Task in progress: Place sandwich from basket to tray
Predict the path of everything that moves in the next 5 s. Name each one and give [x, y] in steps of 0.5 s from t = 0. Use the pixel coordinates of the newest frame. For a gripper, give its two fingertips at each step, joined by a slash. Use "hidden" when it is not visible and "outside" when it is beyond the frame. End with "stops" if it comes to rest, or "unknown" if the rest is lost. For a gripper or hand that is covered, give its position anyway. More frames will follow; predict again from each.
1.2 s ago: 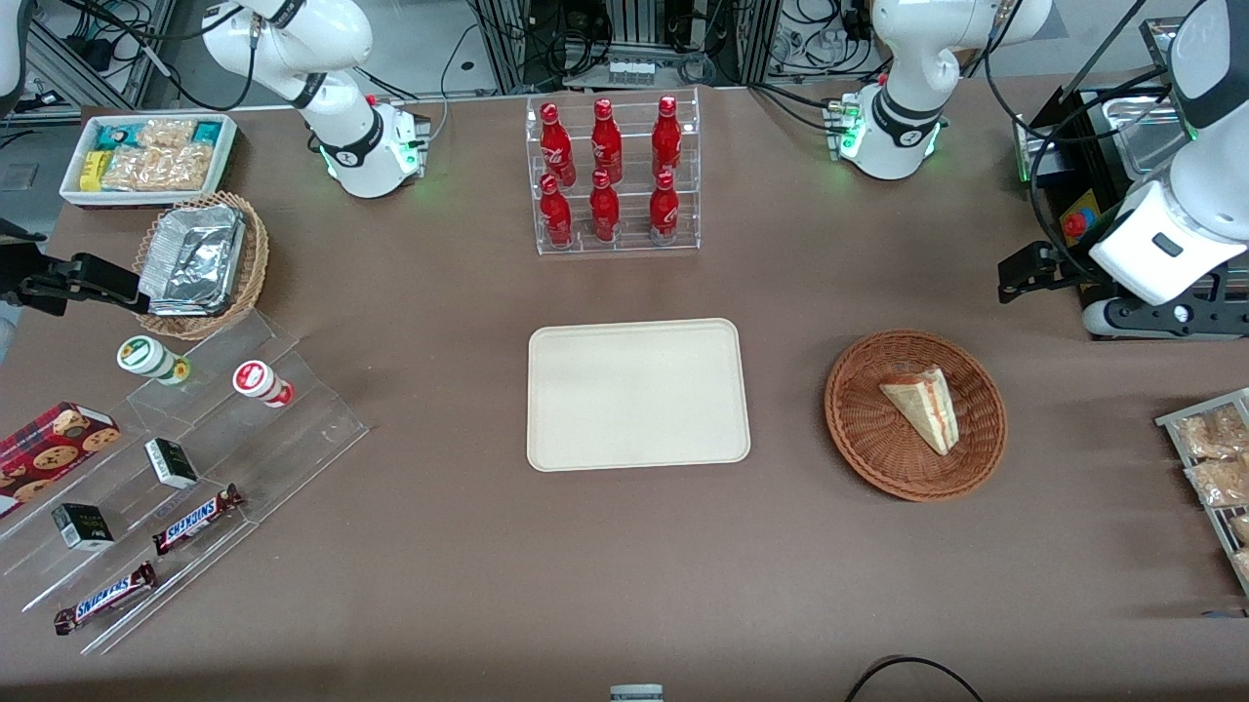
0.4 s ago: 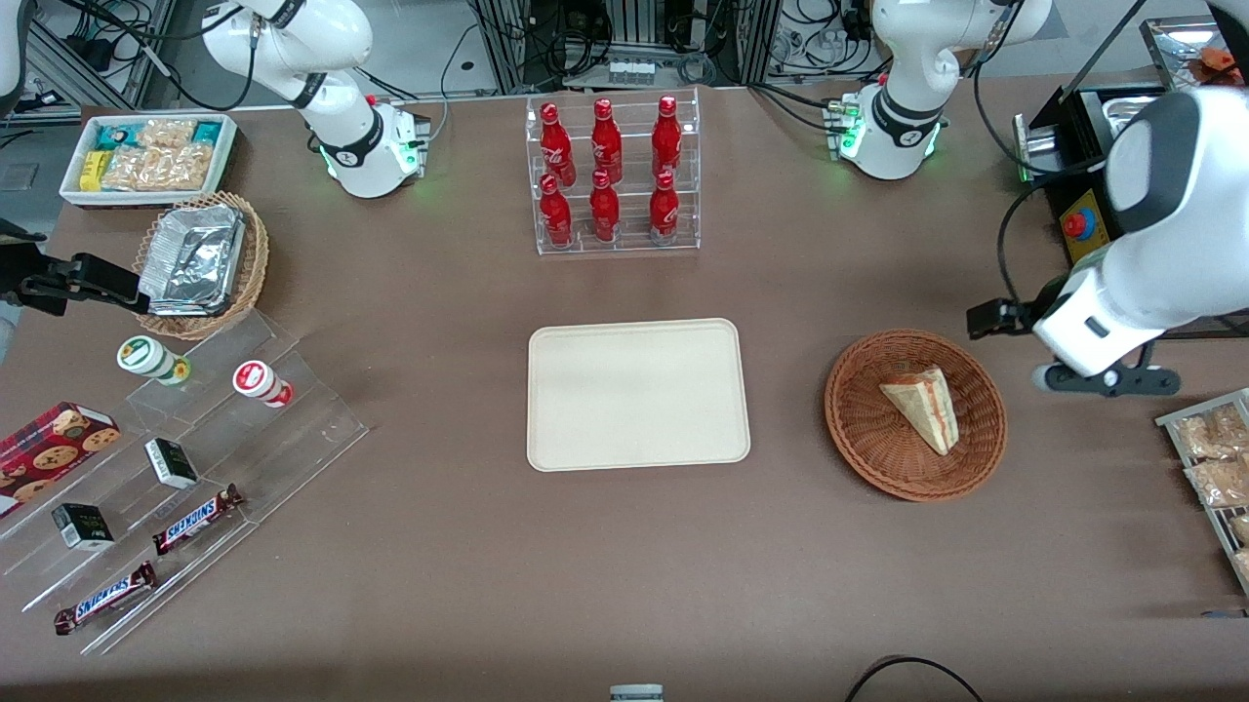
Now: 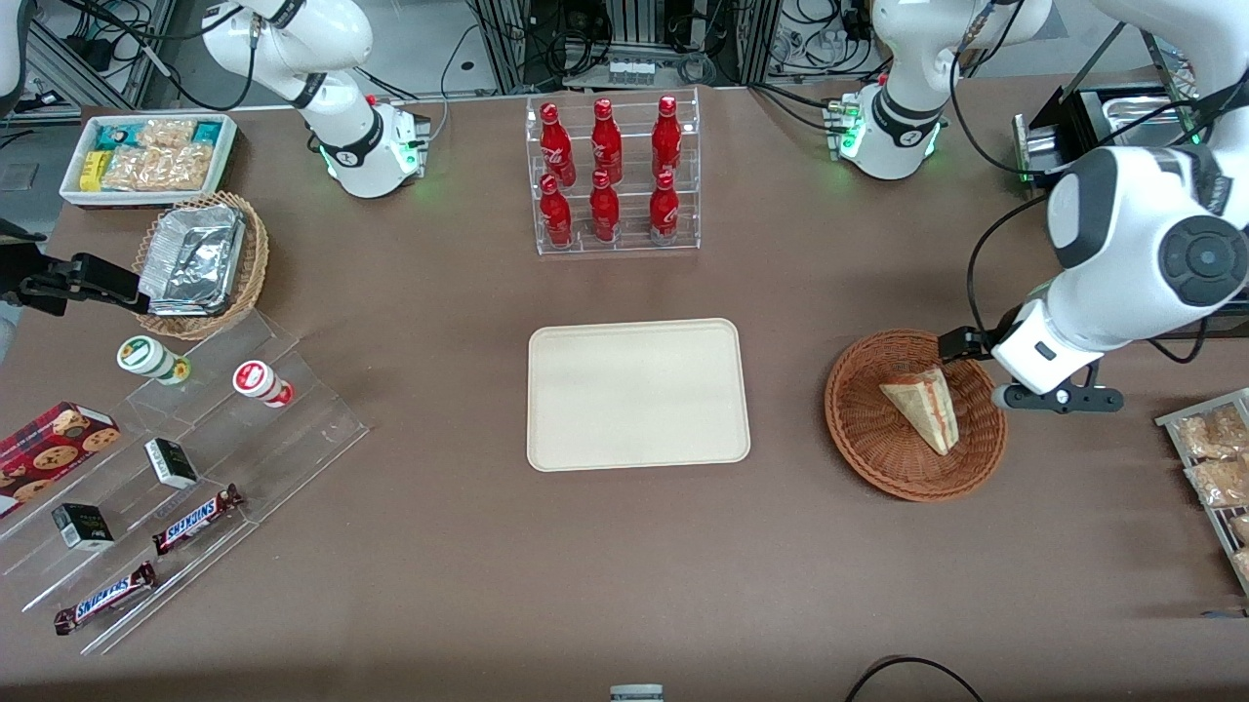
triangular sandwich: [925, 408] [925, 408] [925, 408] [925, 408] [925, 408] [925, 408] [927, 409] [924, 412] [864, 416] [770, 422] [706, 415]
gripper: [947, 358]/[1012, 360] [925, 375]/[983, 370] [927, 389]/[973, 363] [922, 391]/[961, 358] [912, 399]/[949, 367] [914, 406]/[942, 379] [922, 401]/[934, 389] [927, 400]/[935, 393] [865, 401]/[875, 397] [770, 402]/[780, 399] [694, 402]/[704, 399]

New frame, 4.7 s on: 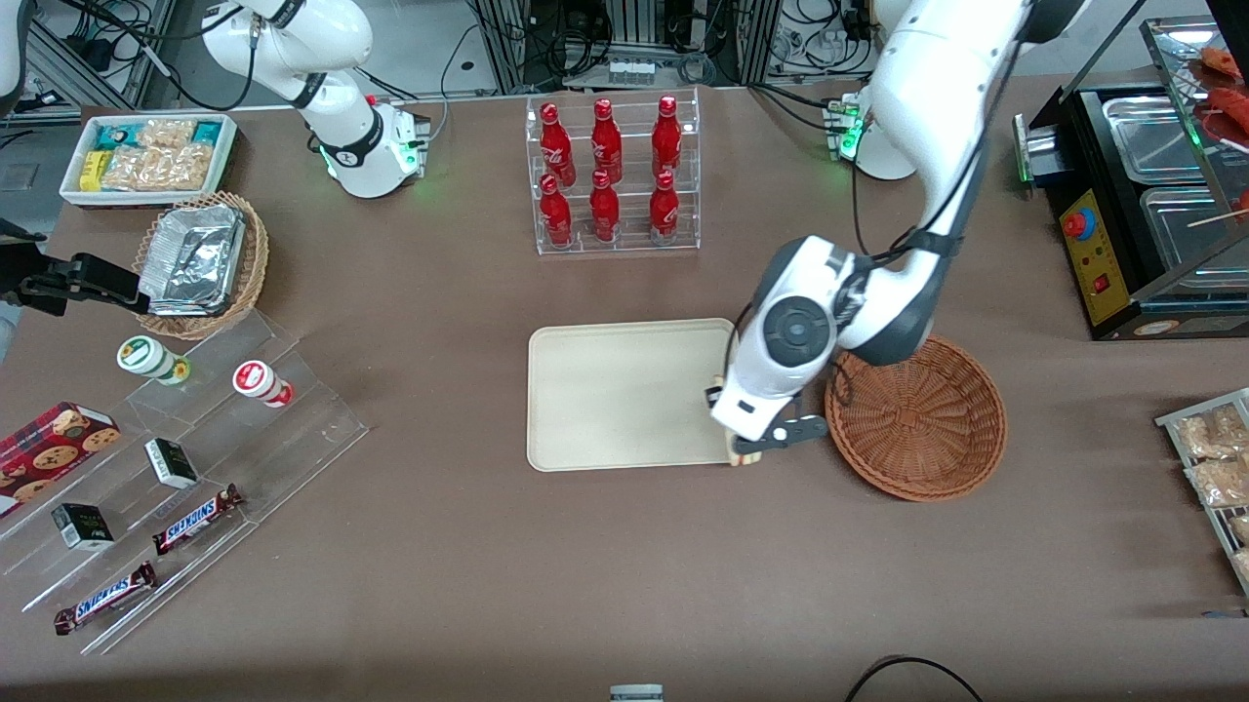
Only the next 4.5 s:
triangular sandwich: [738, 423] [688, 411] [657, 396] [646, 388] stops
gripper: [735, 403]/[745, 400] [682, 398]/[692, 395] [652, 374]/[661, 371] [641, 364]/[650, 361] [634, 376]/[649, 370] [609, 390]/[657, 371] [657, 401]/[715, 385] [763, 410]/[826, 392] [872, 394]/[940, 381] [977, 324]/[1049, 322]

